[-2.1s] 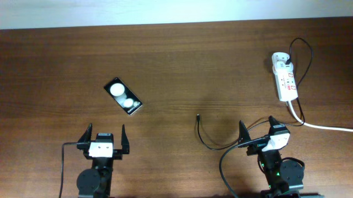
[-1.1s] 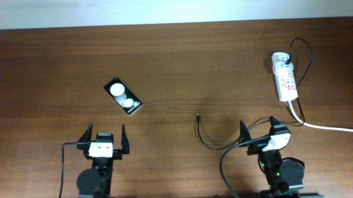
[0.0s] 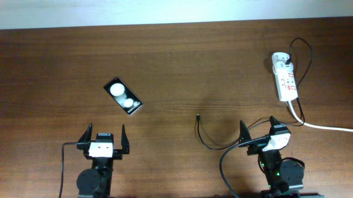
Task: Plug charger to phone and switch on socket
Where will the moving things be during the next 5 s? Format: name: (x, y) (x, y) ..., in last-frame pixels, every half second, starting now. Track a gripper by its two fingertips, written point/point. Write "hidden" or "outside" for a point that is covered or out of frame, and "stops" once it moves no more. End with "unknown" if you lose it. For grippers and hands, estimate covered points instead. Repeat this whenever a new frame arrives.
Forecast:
black Galaxy phone: (123, 96) (123, 96) (123, 96) (123, 96) (123, 96) (123, 96) (123, 96) (123, 96) (127, 98) (149, 107) (159, 111)
robot's left gripper: (92, 125)/(122, 126) (92, 125)/(122, 126) (92, 125)/(122, 126) (92, 125)/(122, 126) (92, 125)/(122, 126) (85, 119)/(122, 127) (107, 79)/(135, 84) (113, 102)/(135, 92) (116, 104)/(134, 96) (130, 111)/(147, 105) (151, 108)/(174, 106)

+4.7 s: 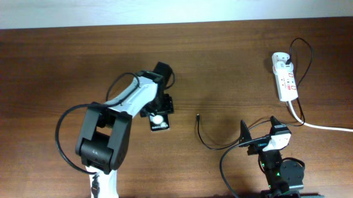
black Galaxy phone: (157, 111) (160, 112) (161, 111) (160, 109) (159, 107) (159, 107) (159, 106) stops
robot's left gripper: (150, 115)/(168, 112) (150, 110)/(172, 108) (150, 112)/(174, 108) (149, 111)/(171, 108) (152, 107)/(169, 104) (150, 108)/(170, 105) (151, 107)/(170, 104) (152, 106)/(173, 103) stops

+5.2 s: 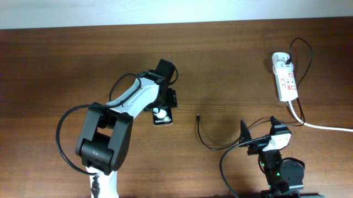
black Galaxy phone: (162, 105) (163, 104) (173, 104) (179, 105) (179, 105) (178, 104) (173, 102) stops
robot's left gripper: (153, 106)/(172, 104) (154, 106)/(171, 104) (165, 106)/(182, 102) (164, 100)/(187, 104) (168, 101)/(190, 107) (162, 100)/(184, 106) (160, 103)/(180, 103) (164, 100)/(187, 105) (163, 103)/(182, 104) (161, 103)/(178, 104) (167, 101)/(180, 100)

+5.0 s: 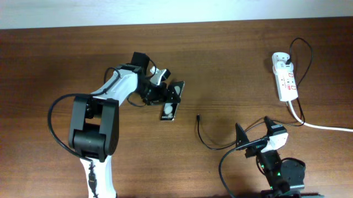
black Galaxy phone: (173, 101) (176, 102) (178, 103) (176, 103) (174, 103) (173, 103) (177, 90) (175, 69) (173, 63) (178, 67) (172, 90)
robot's left gripper: (167, 101)/(180, 100) (167, 97)/(180, 95) (169, 98)/(190, 102) (154, 98)/(174, 98) (169, 102)/(183, 100) (170, 102)/(185, 100) (182, 90)/(186, 89) (179, 60)/(179, 65) (179, 59)/(179, 62) (184, 63)/(184, 64) (166, 93)/(167, 93)
robot's right gripper: (237, 124)/(264, 117) (202, 99)/(221, 102) (220, 100)/(242, 108) (207, 102)/(229, 106) (179, 111)/(196, 112) (173, 109)/(177, 109) (181, 97)/(181, 97) (176, 77)/(176, 77) (176, 74)/(176, 74) (178, 73)/(178, 68) (191, 103)/(201, 110)

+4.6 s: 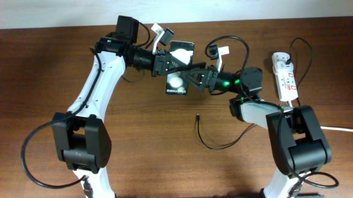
black Galaxy phone: (179, 68) (170, 95) (162, 102) (159, 90) (160, 94) (161, 95) (161, 95) (160, 94) (155, 91) (161, 91) (161, 91)
black charger cable plug: (198, 118) (198, 118) (198, 118) (198, 118) (198, 118) (198, 118) hidden hidden (171, 121) (164, 117) (162, 119)
robot's left gripper: (185, 65)/(186, 66) (169, 101)/(170, 101) (171, 105)/(171, 105) (166, 89)/(166, 89) (165, 90)/(165, 90) (165, 90)/(165, 89) (165, 90)/(165, 89) (165, 90)/(165, 89) (159, 86)/(159, 85) (166, 87)/(166, 86) (166, 87)/(166, 86)
robot's right gripper: (182, 74)/(182, 68) (192, 105)/(203, 111) (193, 103)/(206, 109) (197, 98)/(212, 103) (197, 98)/(212, 103) (211, 105)/(213, 106) (193, 123)/(201, 122) (199, 122)/(199, 122) (175, 127)/(175, 127) (165, 124)/(165, 124) (163, 126)/(163, 126)

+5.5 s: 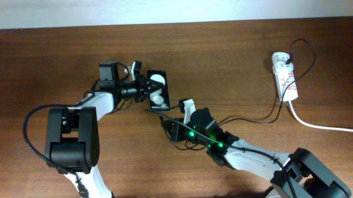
black Galaxy phone: (158, 90) (158, 90) (158, 89) (159, 87) (159, 84) (162, 85) (167, 90) (168, 91) (168, 89) (167, 85) (169, 87)
black charger cable plug: (161, 117) (162, 115) (162, 113) (163, 112) (163, 110) (165, 112) (167, 117) (167, 117) (167, 116) (165, 113) hidden
robot's left gripper: (162, 86)/(163, 85) (162, 86)/(163, 85) (161, 85)/(161, 84) (163, 83)/(163, 83) (164, 81)/(164, 80) (164, 77)/(165, 77) (173, 86)/(173, 86) (173, 86)/(173, 86) (173, 86)/(173, 86) (172, 81)/(173, 81) (176, 84)/(176, 84)
robot's right gripper: (162, 124)/(162, 124) (163, 122)/(163, 122) (164, 118)/(164, 118) (165, 117)/(165, 117) (165, 115)/(165, 115) (166, 112)/(166, 112) (171, 106)/(181, 105) (158, 129)/(171, 126) (164, 122)/(166, 121) (164, 116)/(164, 116) (157, 113)/(180, 111)

